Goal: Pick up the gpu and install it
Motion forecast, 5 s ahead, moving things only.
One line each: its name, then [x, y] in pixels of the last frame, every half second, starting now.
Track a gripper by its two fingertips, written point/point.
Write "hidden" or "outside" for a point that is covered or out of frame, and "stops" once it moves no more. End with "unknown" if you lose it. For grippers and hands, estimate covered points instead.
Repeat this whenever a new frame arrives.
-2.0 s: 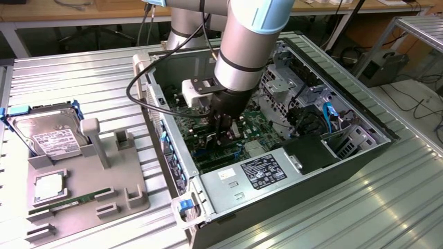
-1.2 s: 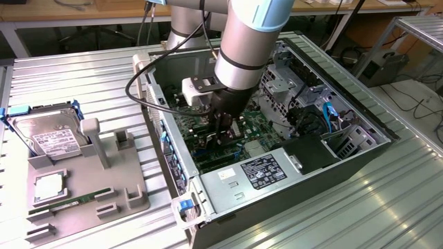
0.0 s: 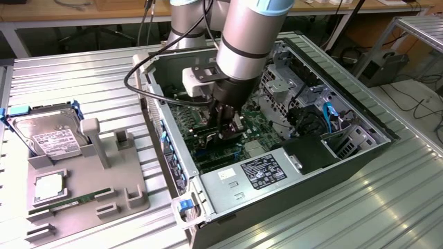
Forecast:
gripper: [213, 128]/[219, 141] [213, 126]/[219, 138] [215, 130]/[217, 134] [216, 131]/[216, 132] [216, 131]/[216, 131] [215, 131]/[215, 132] stops

